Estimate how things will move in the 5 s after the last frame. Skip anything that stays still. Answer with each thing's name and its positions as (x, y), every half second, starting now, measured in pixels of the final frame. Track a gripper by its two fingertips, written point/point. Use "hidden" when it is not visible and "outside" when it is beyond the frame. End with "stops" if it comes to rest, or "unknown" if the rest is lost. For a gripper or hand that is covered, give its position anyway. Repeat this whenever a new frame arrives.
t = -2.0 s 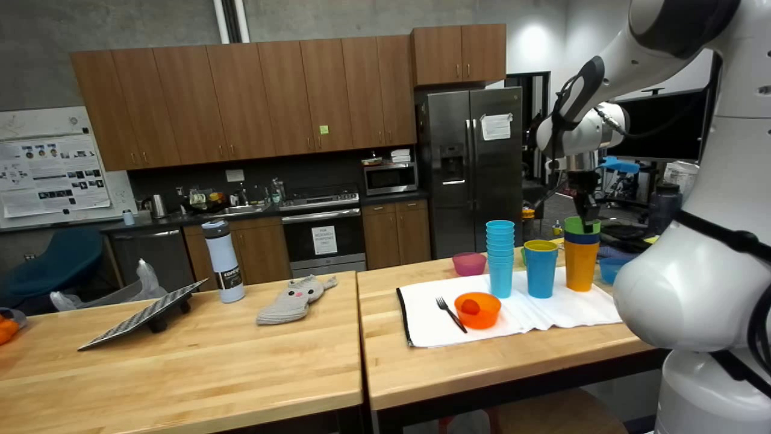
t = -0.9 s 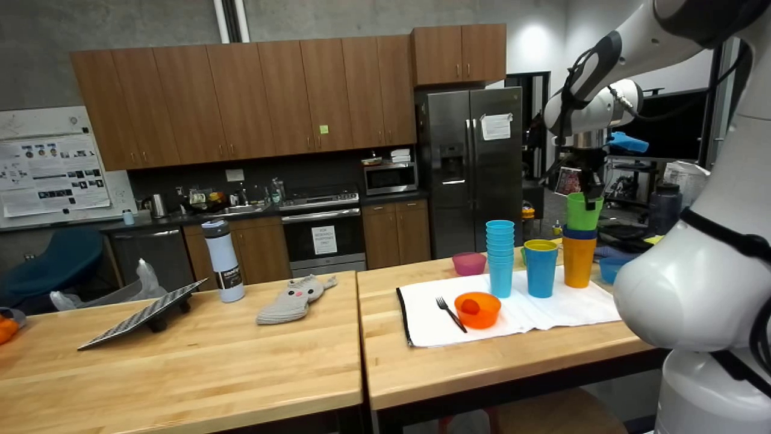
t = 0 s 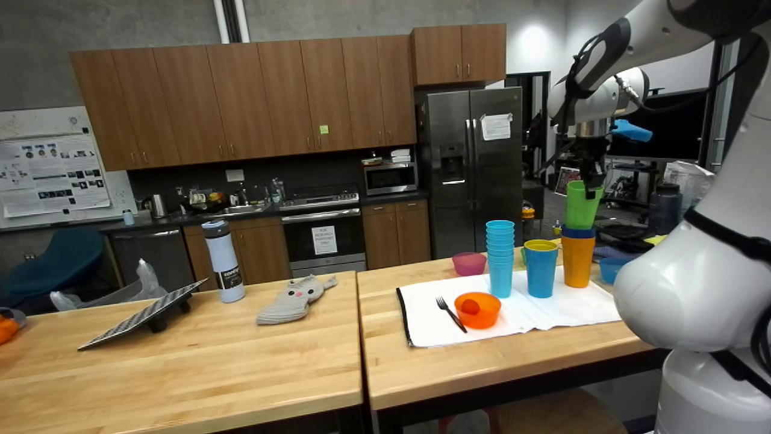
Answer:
green cup: (582, 207) (579, 205) (576, 202) (578, 197) (576, 198) (556, 211) (535, 228) (529, 232) (535, 228) (546, 212) (543, 206)
gripper: (590, 199)/(590, 200) (590, 195)/(590, 195) (586, 193)/(587, 194) (589, 187)/(590, 187) (590, 184)/(591, 185) (569, 196)/(570, 197) (546, 211)/(547, 211) (536, 216)/(537, 216) (544, 211)/(545, 212) (556, 196)/(557, 196) (553, 192)/(554, 192)

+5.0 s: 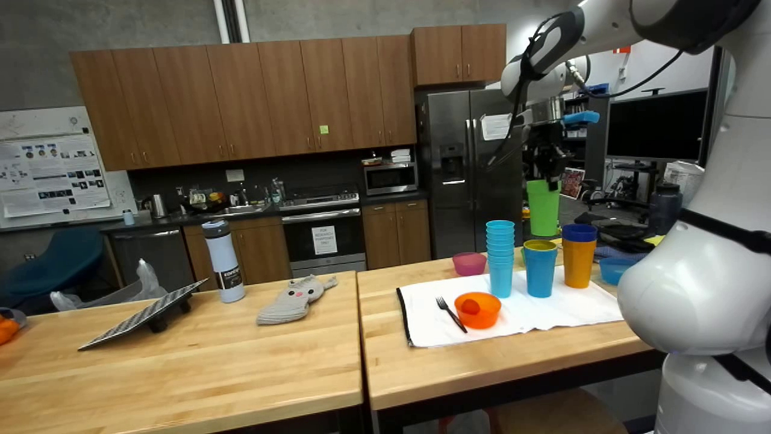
green cup: (543, 206) (529, 203) (522, 197) (518, 179) (498, 174) (477, 180) (467, 195) (457, 218) (454, 235) (454, 245) (458, 258)
gripper: (553, 192)/(554, 192) (537, 188)/(538, 189) (531, 186)/(532, 187) (529, 166)/(530, 166) (506, 162)/(507, 163) (486, 168)/(487, 168) (477, 182)/(478, 183) (465, 206)/(466, 206) (463, 224)/(464, 224) (462, 234)/(462, 235) (466, 246)/(467, 246)

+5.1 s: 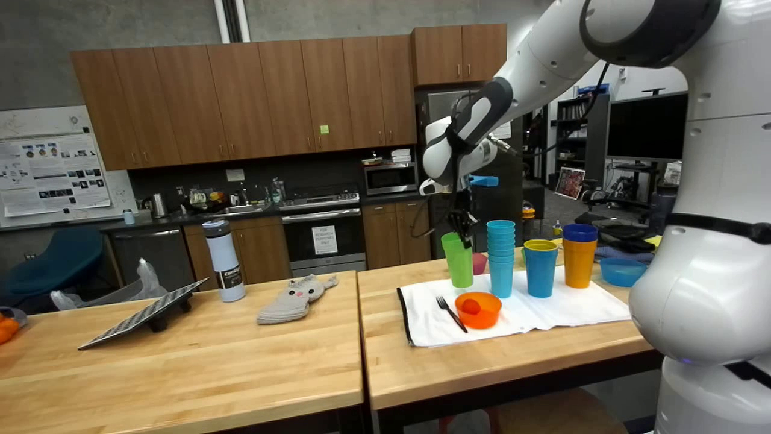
gripper: (467, 248)/(468, 248) (470, 259)/(472, 260) (468, 259)/(475, 261) (468, 255)/(478, 259) (474, 221)/(495, 230) (493, 195)/(516, 206) (559, 192)/(586, 205) (568, 196)/(595, 209) (538, 208)/(571, 215) (535, 195)/(571, 196) (568, 196)/(605, 196)

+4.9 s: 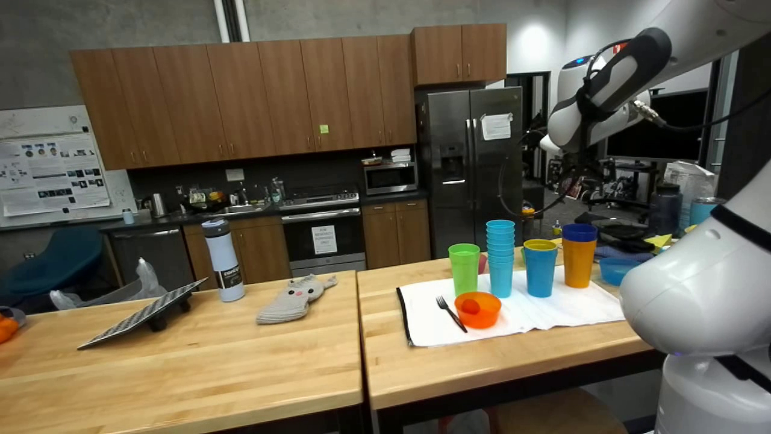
gripper: (562, 195)/(599, 195) (583, 211)/(623, 215) (581, 213)/(621, 217) (579, 222)/(617, 226) (584, 225)/(622, 228) (588, 232)/(626, 236) (578, 225)/(613, 230) (566, 222)/(600, 227) (555, 228)/(589, 232) (565, 215)/(599, 220) (571, 193)/(606, 198)

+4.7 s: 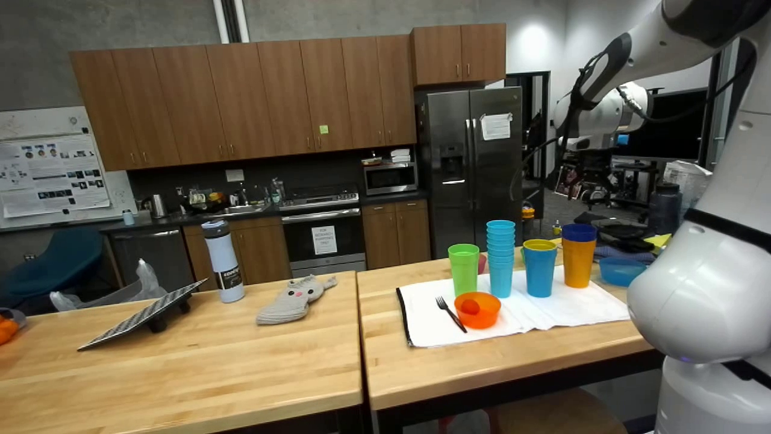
gripper: (571, 202)/(606, 207) (571, 192)/(606, 196) (578, 203)/(614, 208) (586, 215)/(623, 220) (589, 227)/(627, 230) (601, 227)/(640, 229) (586, 221)/(624, 221) (588, 227)/(625, 223) (599, 224)/(637, 221) (599, 226)/(636, 223) (607, 231)/(644, 231)

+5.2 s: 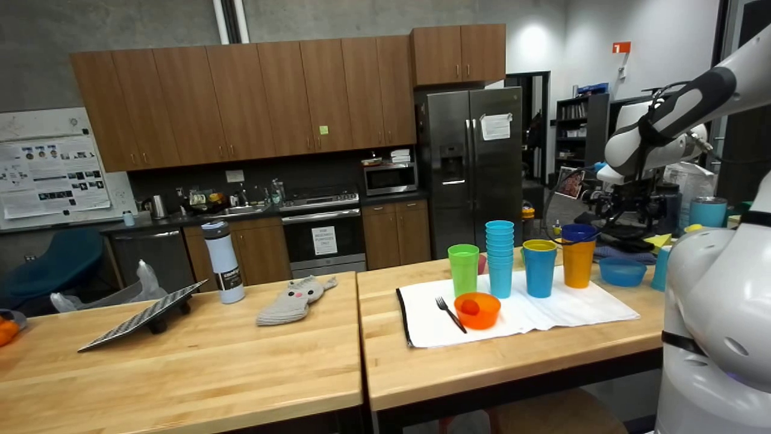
dark blue cup: (578, 252) (578, 252) (578, 252) (578, 252) (577, 252) (573, 250) (569, 248) (567, 245) (564, 232) (562, 209) (562, 194)
orange cup: (578, 263) (578, 263) (578, 263) (578, 263) (578, 263) (574, 261) (567, 260) (566, 260) stops
gripper: (609, 232)/(647, 232) (603, 226)/(640, 228) (589, 222)/(625, 223) (584, 225)/(620, 227) (581, 230)/(615, 233) (578, 235)/(591, 236) (587, 236)/(588, 237) (587, 234)/(588, 234) (582, 220)/(584, 221) (580, 193)/(581, 193) (583, 178)/(584, 178)

